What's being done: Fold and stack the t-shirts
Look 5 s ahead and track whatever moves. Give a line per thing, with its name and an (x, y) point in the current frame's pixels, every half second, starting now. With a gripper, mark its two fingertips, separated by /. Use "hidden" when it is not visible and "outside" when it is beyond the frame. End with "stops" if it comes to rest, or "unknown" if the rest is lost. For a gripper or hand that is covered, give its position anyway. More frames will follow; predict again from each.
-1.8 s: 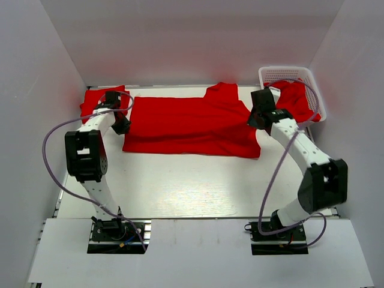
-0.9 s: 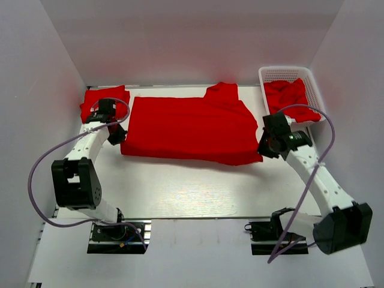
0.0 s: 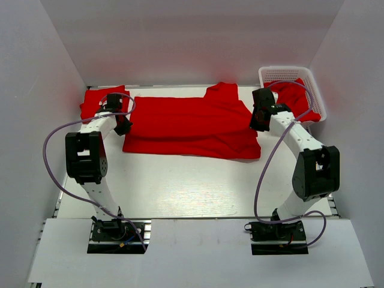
red t-shirt: (194, 124) (194, 123) (194, 123) (194, 123) (194, 122) (195, 136) (198, 153) (199, 160) stops
robot's left gripper: (127, 131)/(127, 131) (130, 128)/(130, 128) (123, 124)/(136, 116) (124, 119)/(140, 110) (144, 131)/(160, 125) (145, 147)/(161, 141) (137, 182)/(153, 173) (132, 155)/(150, 146) (128, 159)/(146, 151) stops
robot's right gripper: (256, 128)/(256, 128) (254, 123)/(254, 123) (245, 110)/(246, 110) (234, 109)/(251, 110) (230, 134)/(246, 137) (234, 148)/(250, 153) (245, 178)/(262, 186) (236, 170)/(252, 177) (231, 172)/(247, 177) (229, 168)/(244, 173) (234, 171)/(241, 174)

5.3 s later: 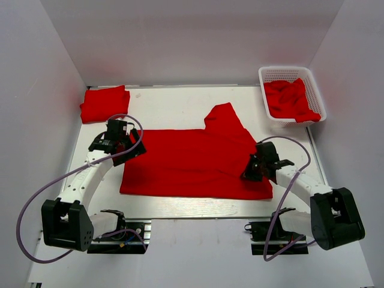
robot's left gripper: (125, 160)/(144, 151) (125, 160)/(144, 151) (126, 162)/(145, 154) (126, 161)/(145, 153) (125, 160)/(144, 151) (126, 160)/(145, 151) (125, 145)/(144, 136) (124, 141)/(140, 132) (122, 138)/(138, 129) (124, 134)/(137, 127) (127, 132)/(133, 128)
robot's right gripper: (242, 176)/(242, 176) (240, 167)/(240, 167) (235, 151)/(235, 151) (229, 148)/(229, 148) (226, 146)/(226, 146) (221, 140)/(225, 141) (213, 124)/(229, 126) (213, 97)/(229, 101) (214, 103)/(229, 106) (218, 100)/(234, 102) (224, 101)/(230, 102)

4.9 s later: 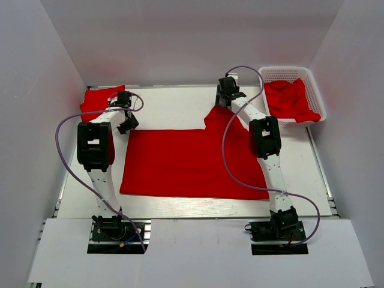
red t-shirt: (199, 160) (199, 160) (199, 160) (198, 161) (197, 165) (197, 167) stops
robot's left gripper: (126, 133)/(134, 128) (133, 128)/(133, 128) (134, 131)/(134, 131) (132, 135)/(132, 135) (129, 138)/(129, 138) (127, 139)/(127, 139) (125, 141)/(125, 141) (124, 145)/(124, 145) (114, 156)/(128, 149) (114, 143)/(132, 133) (125, 153)/(143, 144)
robot's right gripper: (220, 101)/(231, 102) (228, 102)/(228, 102) (231, 104)/(231, 104) (242, 119)/(242, 119) (249, 131)/(249, 131) (253, 140)/(253, 140) (254, 152)/(254, 152) (252, 166)/(252, 166) (244, 177)/(262, 180) (232, 162)/(249, 162) (217, 172)/(232, 169)

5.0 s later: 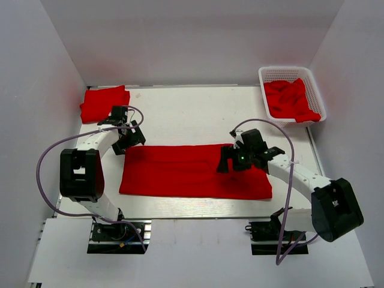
robot's left gripper: (125, 153)/(142, 144) (126, 153)/(143, 144) (126, 154)/(143, 145) (125, 154)/(143, 145) (125, 146)/(142, 138) (141, 148)/(158, 141) (140, 154)/(156, 147) (138, 153)/(155, 145) (134, 153)/(151, 145) (132, 148)/(150, 141) (136, 171)/(155, 166)
robot's right gripper: (217, 170)/(232, 168) (218, 189)/(231, 185) (215, 177)/(229, 174) (213, 194)/(227, 191) (213, 175)/(229, 172) (207, 149)/(224, 151) (208, 142)/(222, 146) (235, 143)/(250, 149) (252, 141)/(269, 147) (237, 150)/(254, 153) (226, 163)/(242, 168)

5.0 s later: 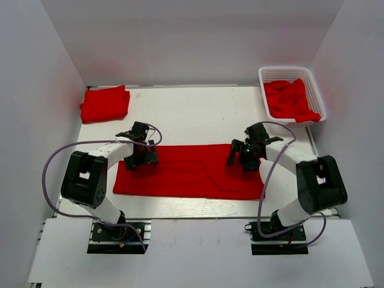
red t-shirt: (190, 171) (190, 151) (194, 153) (196, 154) (196, 154) (194, 150) (197, 136) (199, 131) (198, 131) (200, 133) (206, 139)
robot's left gripper: (136, 170)/(155, 166) (152, 175)/(171, 173) (163, 181)/(183, 180) (161, 155)/(183, 153) (150, 162)/(171, 160) (149, 160)/(170, 157) (149, 164)/(169, 162) (146, 162)/(166, 158) (149, 152)/(169, 148) (144, 160)/(164, 155) (158, 171)/(176, 169)
robot's right gripper: (226, 165)/(242, 170) (211, 117)/(226, 121) (205, 103)/(218, 107) (212, 98)/(228, 99) (205, 126)/(222, 127) (202, 126)/(219, 128) (201, 105)/(217, 106) (200, 100)/(217, 98) (193, 164)/(208, 161) (194, 178)/(208, 174) (207, 182)/(223, 178)

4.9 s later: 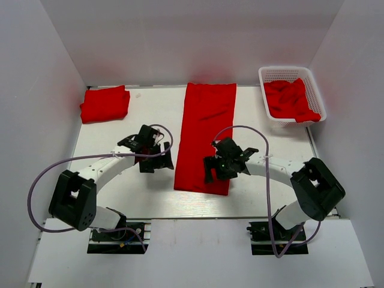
red t-shirt: (206, 139) (206, 139) (206, 139) (206, 139) (206, 139) (207, 139) (207, 130) (207, 125) (207, 122) stops
robot's left gripper: (154, 171)/(173, 168) (164, 176)/(181, 177) (169, 182)/(180, 184) (174, 185)/(180, 186) (178, 186)/(178, 186) (180, 181)/(180, 181) (184, 160)/(184, 160) (183, 142)/(183, 142) (183, 129)/(183, 129) (185, 122)/(185, 122) (185, 119)/(185, 119)
robot's right gripper: (206, 182)/(222, 179) (214, 170)/(232, 169) (220, 188)/(236, 190) (225, 192)/(228, 193) (226, 192)/(226, 192) (226, 190)/(226, 190) (229, 168)/(229, 168) (229, 153)/(229, 153) (229, 139)/(229, 139) (230, 134)/(230, 134) (230, 133)/(230, 133)

